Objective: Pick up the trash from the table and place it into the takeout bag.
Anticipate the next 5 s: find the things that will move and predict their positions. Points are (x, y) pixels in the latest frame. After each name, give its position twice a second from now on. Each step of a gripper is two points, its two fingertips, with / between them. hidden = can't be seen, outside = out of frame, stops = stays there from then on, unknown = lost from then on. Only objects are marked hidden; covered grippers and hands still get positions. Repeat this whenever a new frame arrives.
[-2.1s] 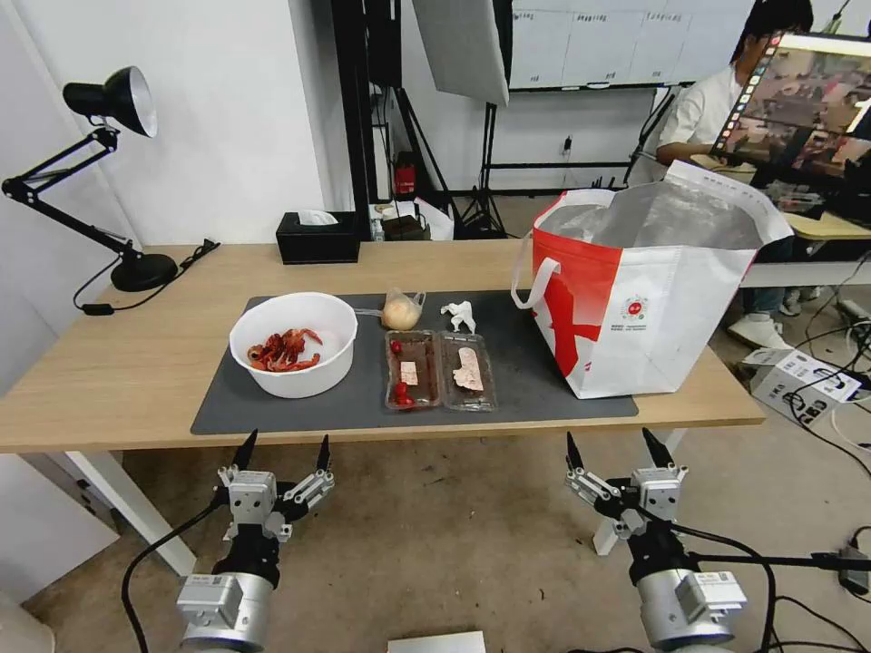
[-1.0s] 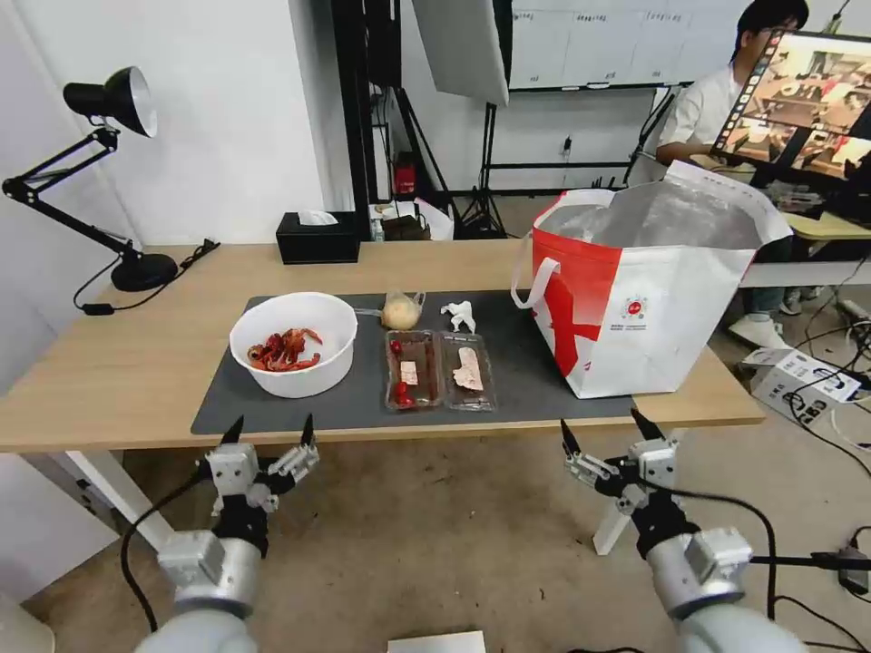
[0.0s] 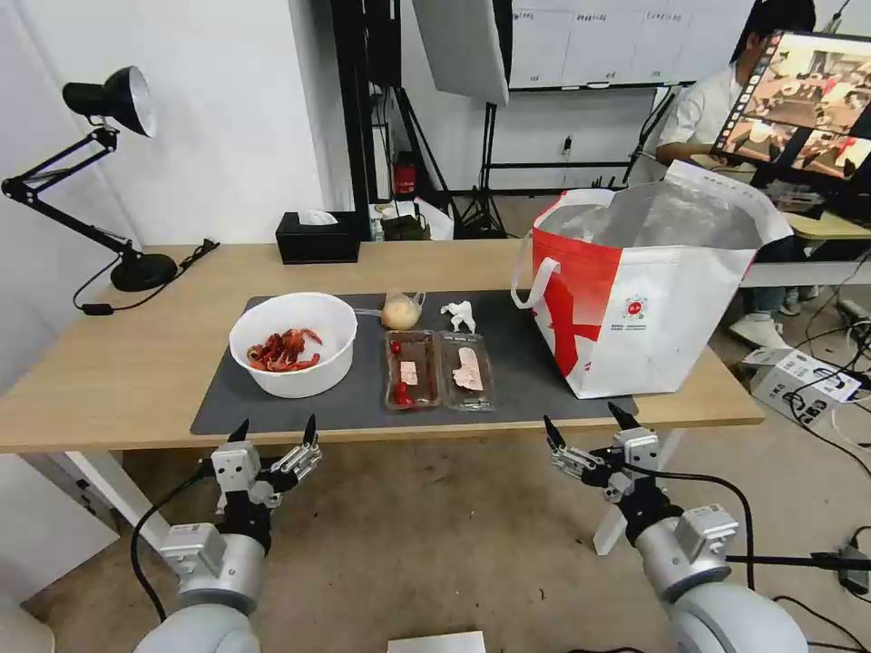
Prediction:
robot's left gripper: (246, 426)/(315, 418) (243, 427)/(311, 418) (236, 433)/(303, 422) (226, 448)/(294, 436) (224, 451)/(292, 439) (223, 452)/(291, 440) (221, 453)/(289, 441) (218, 454)/(288, 442) stops
robot's right gripper: (610, 408)/(545, 420) (561, 405)/(520, 385) (500, 407)/(479, 363) (470, 422)/(452, 374) (465, 419)/(449, 370) (464, 416)/(450, 367) (456, 417)/(444, 367) (458, 416)/(446, 366) (462, 414)/(450, 364) (468, 401)/(454, 353) (481, 366)/(460, 322)

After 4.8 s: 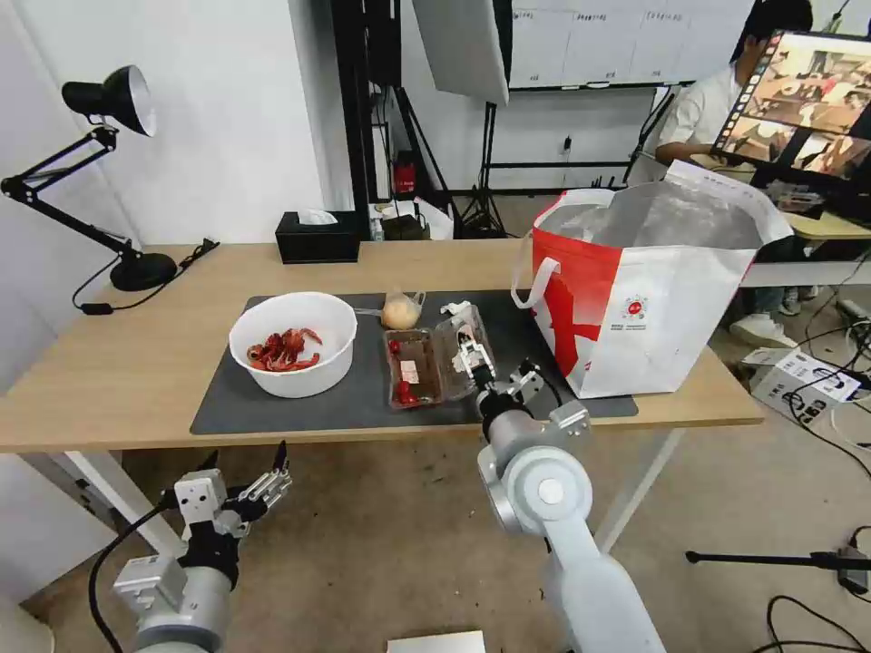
clear plastic clamshell box: (437, 361) (425, 361) (418, 363) stops
robot's left gripper: (214, 456)/(285, 444) (211, 457)/(282, 444) (202, 461)/(274, 447) (200, 464)/(272, 450) (199, 460)/(271, 445) (198, 459)/(270, 444) (200, 459)/(271, 445) (246, 433)/(308, 422) (316, 394)/(354, 375) (340, 392)/(371, 369) (367, 386)/(397, 363)
robot's right gripper: (477, 381)/(459, 335) (464, 356)/(443, 312) (403, 372)/(374, 331) (405, 367)/(375, 327) (424, 297)/(391, 301) (402, 324)/(397, 326) (404, 331)/(404, 331) (403, 323)/(403, 323) (398, 319)/(398, 319) (395, 322)/(394, 322) (402, 325)/(402, 325)

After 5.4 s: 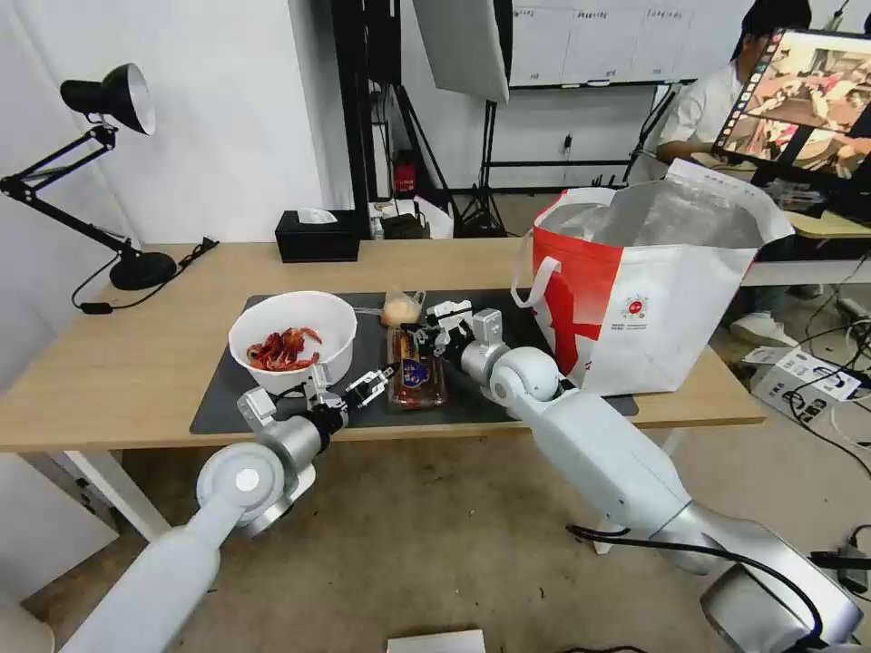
clear plastic clamshell box: (416, 370) (416, 370) (416, 370) (416, 370) (412, 369) (408, 359) (397, 334) (378, 251) (447, 148) (572, 133) (625, 163)
robot's left gripper: (367, 388)/(399, 364) (372, 391)/(404, 367) (383, 389)/(415, 365) (391, 390)/(415, 373) (394, 382)/(398, 379) (394, 382)/(394, 381) (383, 356)/(383, 356) (353, 267)/(353, 267) (426, 168)/(426, 168) (571, 146)/(571, 146) (613, 194)/(614, 194)
robot's right gripper: (403, 327)/(403, 327) (404, 328)/(404, 328) (403, 329)/(403, 329) (403, 327)/(403, 327) (402, 328)/(401, 328) (403, 319)/(402, 319) (466, 287)/(449, 291) (552, 337)/(500, 351) (595, 419)/(534, 432) (593, 437)/(531, 450) (584, 446)/(521, 459)

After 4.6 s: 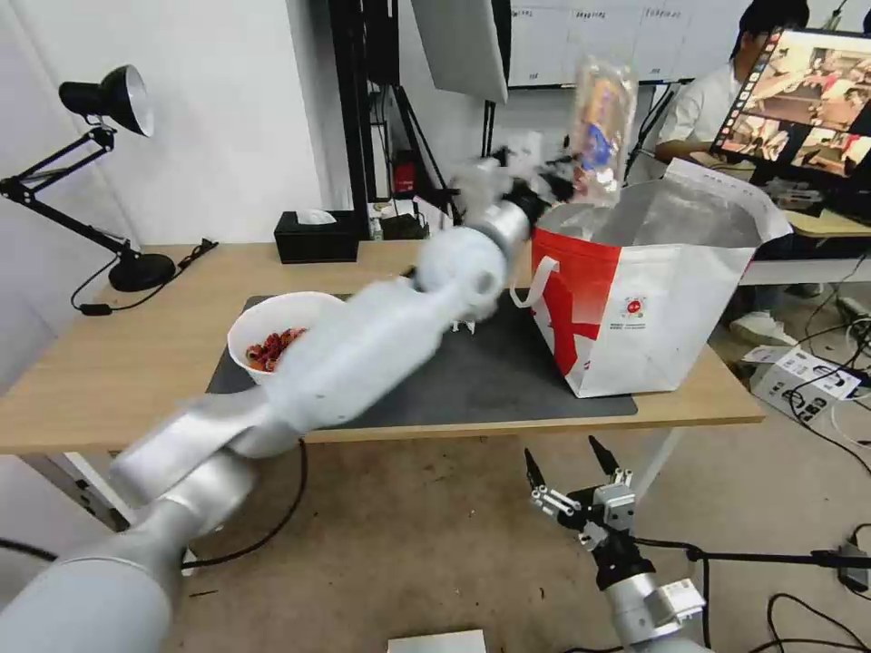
clear plastic clamshell box: (599, 133) (632, 170) hidden hidden hidden hidden hidden hidden hidden hidden hidden
robot's left gripper: (586, 162)/(586, 162) (615, 201)/(615, 201) (609, 196)/(632, 197) (444, 191)/(503, 193) (328, 283)/(384, 290) (276, 371)/(336, 380) (242, 447)/(303, 454) (240, 454)/(301, 460) (242, 451)/(303, 457) (239, 446)/(300, 452) (234, 443)/(296, 449)
robot's right gripper: (588, 442)/(525, 455) (584, 445)/(522, 459) (579, 444)/(518, 458) (576, 437)/(514, 451) (572, 425)/(510, 440) (579, 429)/(516, 442) (572, 446)/(513, 463) (568, 457)/(510, 476) (567, 455)/(509, 476) (512, 366)/(457, 392) (466, 313)/(416, 327)

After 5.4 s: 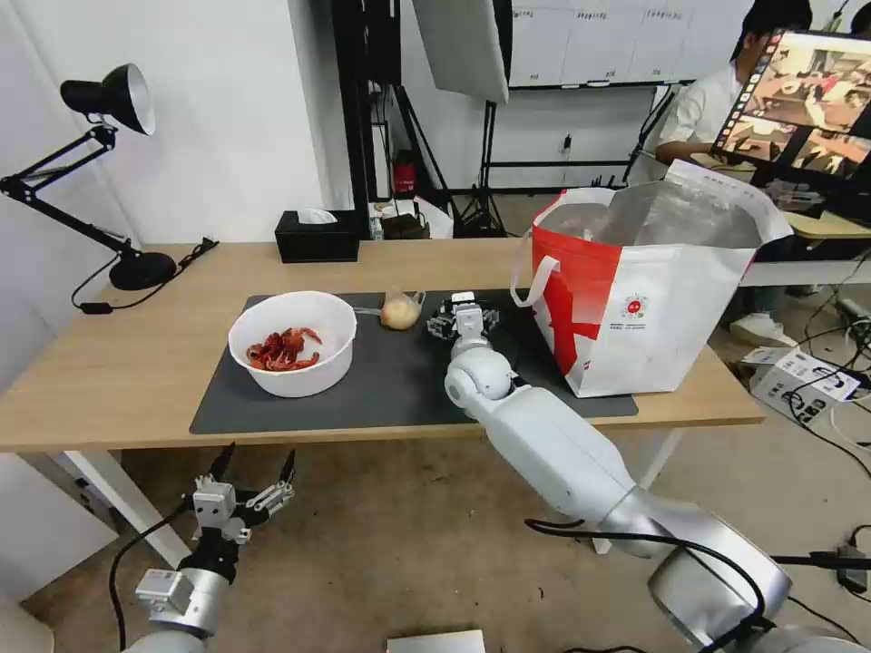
crumpled white tissue: (460, 316) (460, 316) (460, 316) (460, 316) (460, 316) (460, 316) hidden (483, 265) (542, 202) hidden hidden
robot's left gripper: (232, 447)/(295, 452) (242, 441)/(303, 447) (246, 435)/(307, 442) (244, 439)/(305, 446) (245, 441)/(306, 447) (248, 442)/(309, 449) (253, 444)/(313, 451) (249, 450)/(310, 456) stops
robot's right gripper: (484, 306)/(437, 312) (487, 311)/(442, 314) (491, 312)/(445, 316) (485, 316)/(440, 320) (475, 316)/(443, 319) (463, 319)/(455, 319) (463, 301)/(463, 301) (478, 283)/(478, 283) (530, 207)/(530, 207) (616, 185)/(615, 185) (645, 198)/(604, 197)

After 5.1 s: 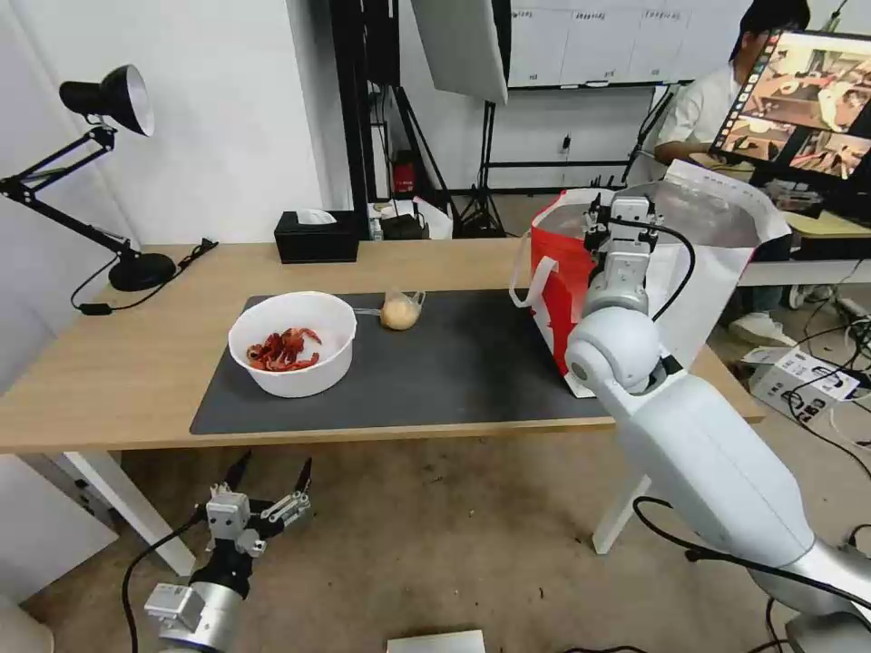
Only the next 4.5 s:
robot's left gripper: (248, 455)/(311, 461) (245, 452)/(309, 458) (239, 450)/(303, 455) (235, 457)/(300, 462) (237, 464)/(301, 469) (238, 464)/(302, 469) (240, 463)/(304, 469) (237, 460)/(302, 466) (232, 460)/(296, 466) (229, 462)/(293, 467)
robot's right gripper: (650, 198)/(600, 196) (648, 184)/(574, 181) (575, 254)/(513, 262) (564, 361)/(510, 375) (561, 435)/(509, 448) (553, 438)/(501, 452) (543, 421)/(491, 437) (489, 328)/(437, 347) (446, 281)/(398, 293) (423, 297)/(379, 307)

